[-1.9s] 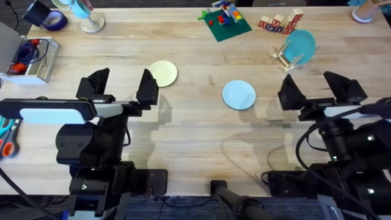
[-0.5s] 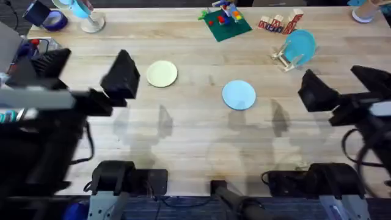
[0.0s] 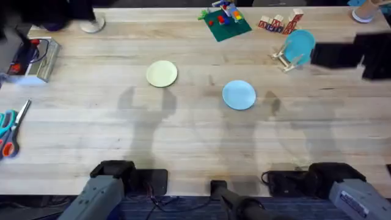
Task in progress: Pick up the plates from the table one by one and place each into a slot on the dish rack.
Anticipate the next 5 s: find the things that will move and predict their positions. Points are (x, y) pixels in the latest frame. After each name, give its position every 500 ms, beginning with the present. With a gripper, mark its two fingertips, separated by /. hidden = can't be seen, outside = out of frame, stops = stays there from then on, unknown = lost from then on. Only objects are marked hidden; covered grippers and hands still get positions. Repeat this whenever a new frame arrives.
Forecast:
robot's left gripper: outside (84, 5)/(129, 6) (125, 17)/(126, 17) (156, 29)/(156, 29) (174, 31)/(174, 31) (202, 50)/(202, 50) (217, 70)/(217, 70) (227, 85)/(228, 85) (228, 89)/(228, 89) (231, 92)/(231, 92) (233, 93)/(233, 93)
robot's right gripper: (317, 52)/(360, 51) (311, 41)/(352, 40) (311, 42)/(352, 41) (311, 42)/(352, 41) (311, 42)/(352, 41) (311, 42)/(352, 41) (311, 42)/(352, 41) (310, 46)/(351, 45) (310, 46)/(351, 45) (310, 46)/(351, 45) (304, 58)/(342, 61)

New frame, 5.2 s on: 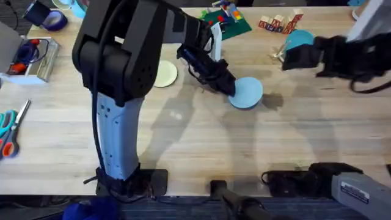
light blue plate: (246, 93) (246, 93) (246, 93) (246, 93) (246, 93) (246, 93) (245, 92) (244, 91) (244, 91) (245, 85) (256, 67)
robot's left gripper: (233, 93)/(233, 93) (233, 93)/(233, 93) (233, 93)/(233, 93) (233, 93)/(233, 93) (233, 93)/(233, 93) (233, 93)/(233, 93) (233, 93)/(233, 93) (233, 93)/(233, 93) (231, 91)/(231, 91) (218, 68)/(218, 68) (199, 53)/(199, 53)
robot's right gripper: (287, 67)/(319, 74) (266, 82)/(288, 97) (258, 84)/(276, 99) (247, 86)/(264, 99) (240, 86)/(255, 96) (242, 93)/(248, 97) (243, 93)/(248, 97) (244, 93)/(245, 93) (243, 93)/(244, 93) (244, 92)/(244, 92) (253, 72)/(253, 72)

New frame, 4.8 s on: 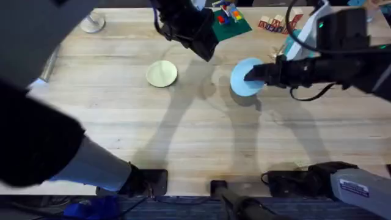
light blue plate: (248, 77) (269, 52) (302, 32) (330, 17) (341, 12) (341, 12) (342, 7) (350, 0) (356, 0) (360, 0) (364, 0)
robot's left gripper: (208, 56)/(208, 56) (183, 46)/(183, 46) (145, 36)/(145, 36) (142, 37)/(147, 38) (126, 42)/(163, 51) (125, 49)/(161, 58) (122, 60)/(159, 68) stops
robot's right gripper: (248, 79)/(248, 79) (268, 55)/(269, 55) (300, 36)/(300, 36) (334, 16)/(335, 15) (343, 12)/(343, 11) (343, 12)/(343, 11) (344, 7)/(344, 7) outside outside outside outside

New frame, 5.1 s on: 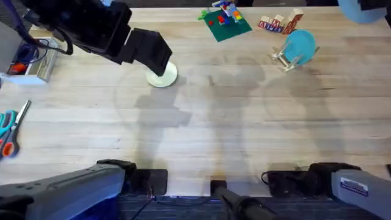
light blue plate: (364, 0) (360, 2) (346, 9) (341, 15) (335, 21) (330, 26) (326, 34) (323, 35) (317, 36) (311, 36) (306, 37)
robot's right gripper: outside outside (350, 6)/(351, 6) (344, 20)/(344, 20) (339, 23)/(339, 23) (334, 27)/(334, 27) (328, 37)/(328, 37) (325, 37)/(325, 37) (319, 36)/(320, 36) (312, 36)/(312, 36) (308, 37)/(308, 37)

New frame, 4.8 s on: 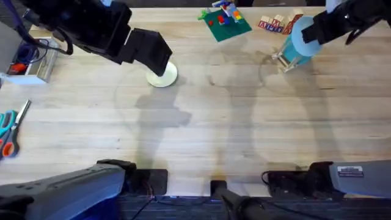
light blue plate: (307, 36) (305, 37) (304, 39) (303, 42) (301, 44) (299, 46) (296, 47) stops
robot's right gripper: (309, 37)/(309, 37) (307, 37)/(307, 37) (305, 40)/(305, 40) (304, 44)/(304, 44) (303, 45)/(303, 45) (300, 47)/(300, 47) (299, 47)/(302, 45) (298, 46)/(303, 44) (300, 40)/(305, 38) (322, 19)/(333, 14) (317, 14)/(339, 3)

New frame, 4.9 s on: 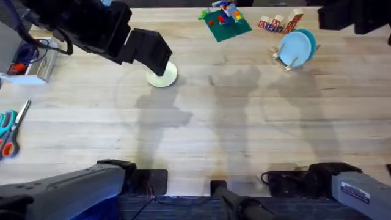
robot's left gripper: (122, 60)/(159, 68) (122, 60)/(159, 68) (123, 59)/(160, 67) (132, 56)/(168, 63) (154, 59)/(154, 59) (160, 51)/(160, 51) (152, 58)/(153, 58) (153, 61)/(153, 61) (147, 56)/(147, 56) (151, 61)/(151, 61) (150, 63)/(150, 63)
robot's right gripper: (324, 13)/(346, 2) (279, 26)/(319, 7) (276, 26)/(316, 9) stops

